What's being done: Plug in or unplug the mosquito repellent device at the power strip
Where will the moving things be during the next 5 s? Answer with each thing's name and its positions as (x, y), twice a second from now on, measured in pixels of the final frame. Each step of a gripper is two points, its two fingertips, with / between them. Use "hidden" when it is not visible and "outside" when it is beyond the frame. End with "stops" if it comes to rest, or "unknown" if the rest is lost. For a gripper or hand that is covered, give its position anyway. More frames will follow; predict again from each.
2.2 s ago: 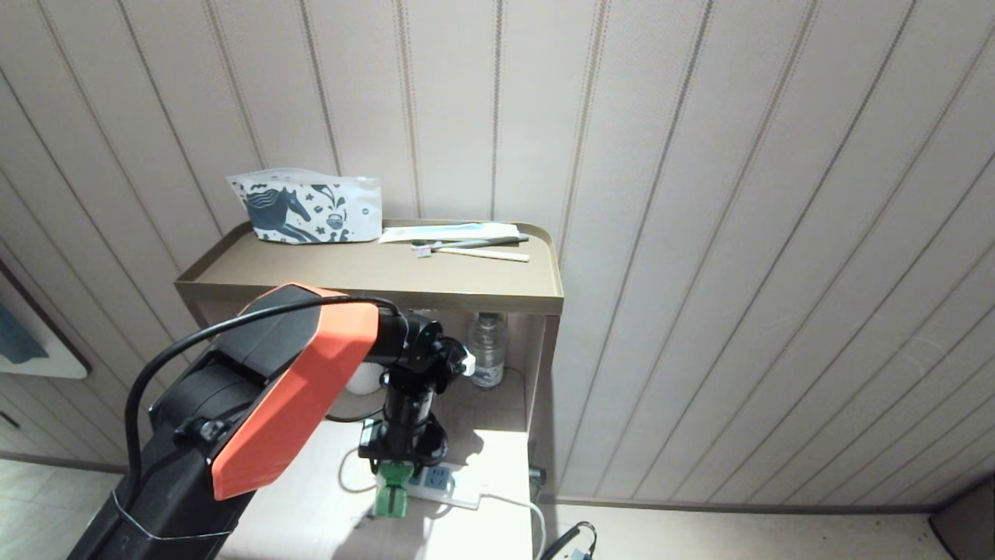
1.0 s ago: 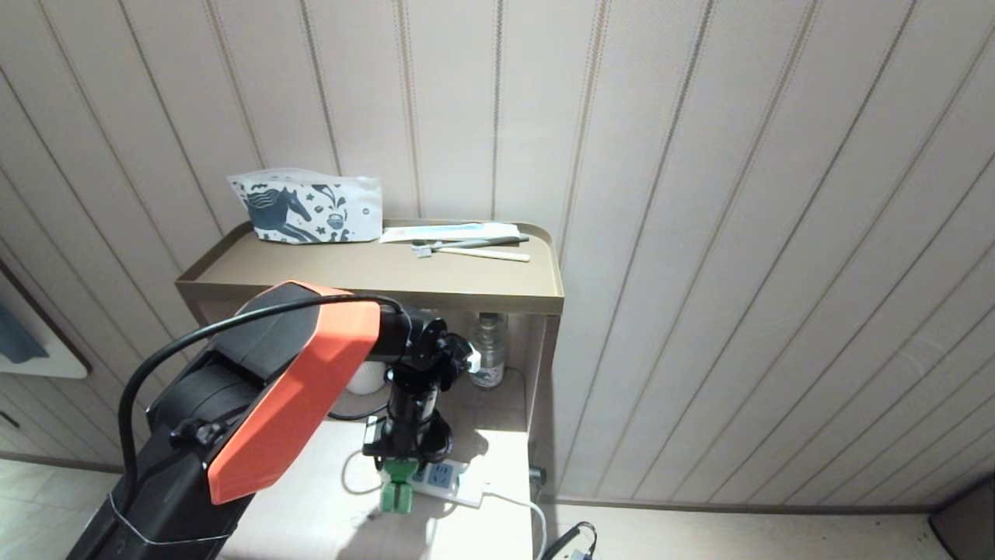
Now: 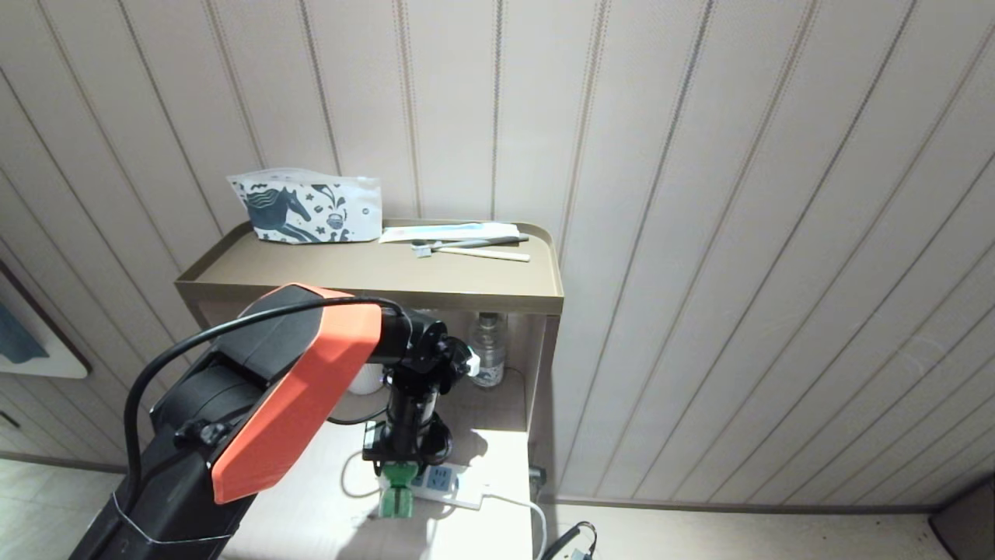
robot's right gripper: outside outside outside outside outside outside (732, 313)/(735, 313) (656, 398)/(659, 397) (581, 512)/(583, 511) (505, 548)/(508, 547) (464, 555)/(466, 555)

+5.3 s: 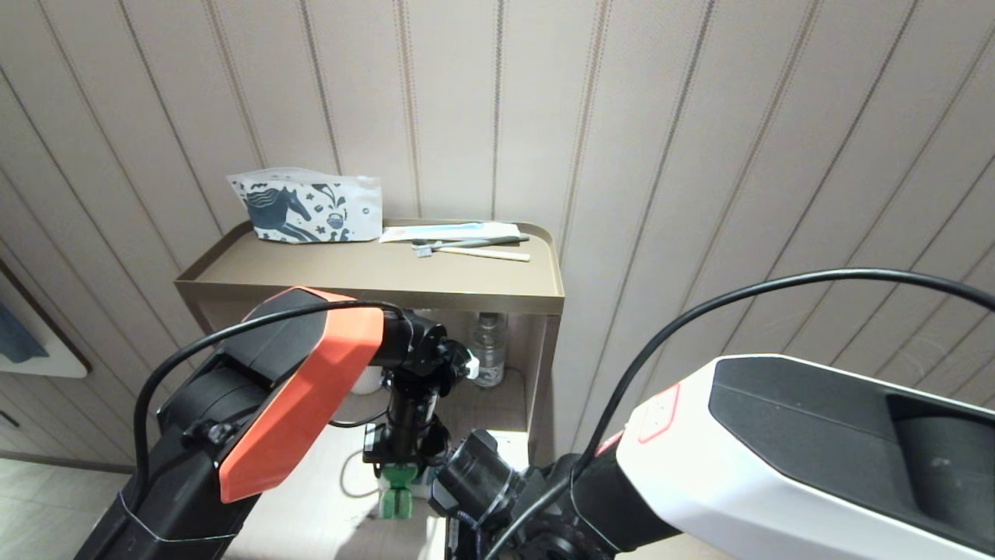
green mosquito repellent device: (396, 492) (396, 492) (395, 492) (391, 493) (383, 497) (375, 514) (371, 529) (372, 530) (373, 524) (375, 515) (378, 505)
white power strip: (429, 484) (429, 484) (428, 484) (424, 485) (419, 488) (412, 503) (410, 513) (410, 513) (411, 509) (412, 501) (413, 494)
robot's left gripper: (379, 470)/(414, 470) (378, 470)/(413, 470) (377, 469)/(411, 469) (375, 470)/(409, 470) (368, 475)/(403, 476) (357, 494)/(394, 496) (353, 509)/(390, 511) (355, 508)/(392, 510) (360, 496)/(396, 497) (362, 483)/(397, 482) (355, 480)/(401, 479)
robot's right gripper: (472, 550)/(475, 550) (479, 518)/(481, 519) (475, 487)/(477, 487) (482, 473)/(484, 473) (483, 470)/(486, 470) (487, 465)/(489, 466) (491, 461)/(493, 462) stops

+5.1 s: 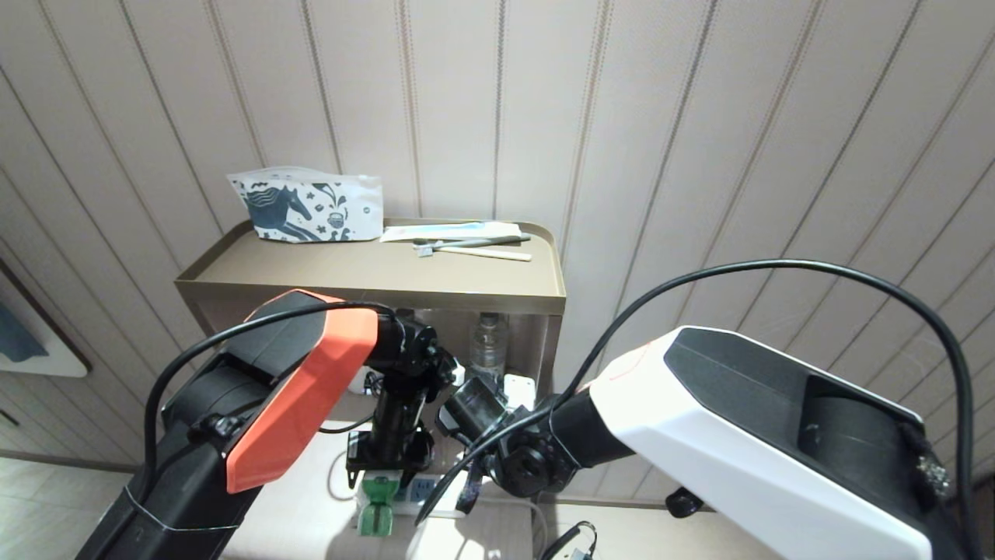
robot's left gripper: (354, 481)/(403, 480) (347, 476)/(408, 475) (352, 472)/(421, 473) (352, 469)/(423, 470) (342, 463)/(413, 466) (340, 465)/(411, 468) (342, 464)/(413, 467) (346, 459)/(416, 461) stops
robot's right gripper: (495, 458)/(497, 459) (494, 458)/(496, 458) (504, 462)/(506, 463) (571, 471)/(573, 471) (742, 429)/(745, 429) outside outside outside outside outside outside

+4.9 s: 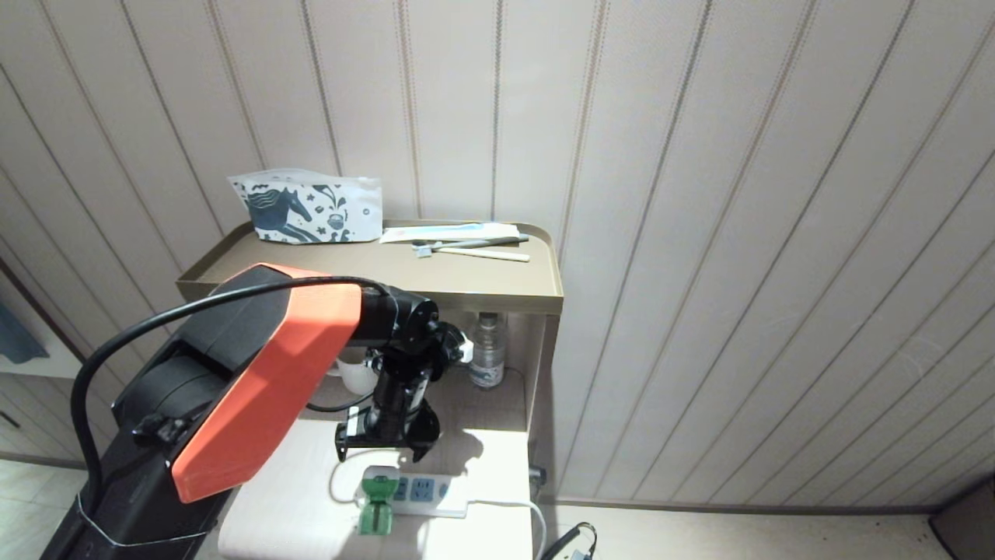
robot's left gripper: (344, 454)/(416, 454) (343, 456)/(416, 459) (330, 489)/(407, 495) (359, 493)/(401, 499) outside (342, 556)/outside (340, 516)/(404, 523) (344, 491)/(411, 494) (350, 483)/(418, 483) (342, 486)/(411, 484) (350, 484)/(404, 481)

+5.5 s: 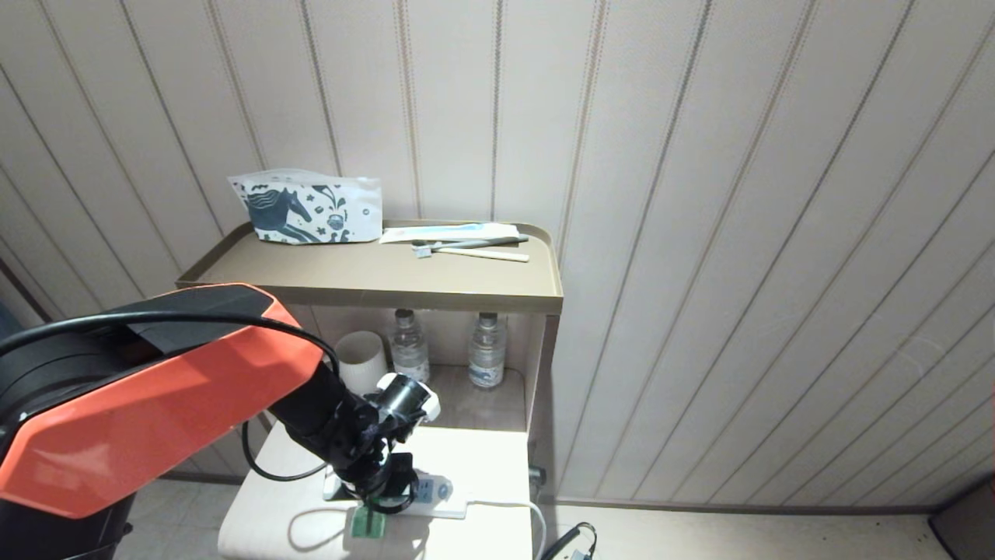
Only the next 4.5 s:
green mosquito repellent device: (370, 507) (364, 510) (358, 513) (359, 489) (356, 478) (353, 476) (346, 488) (348, 486) (355, 464) (355, 458)
white power strip: (410, 495) (405, 497) (400, 499) (394, 478) (391, 468) (389, 468) (385, 478) (385, 477) (390, 456) (390, 449)
robot's left gripper: (356, 486)/(393, 484) (346, 488)/(383, 487) (337, 498)/(374, 496) (341, 468)/(376, 463) (335, 459)/(370, 453) (340, 462)/(374, 456) (330, 475)/(366, 471) (331, 471)/(366, 467) (344, 437)/(376, 433) (338, 445)/(371, 442)

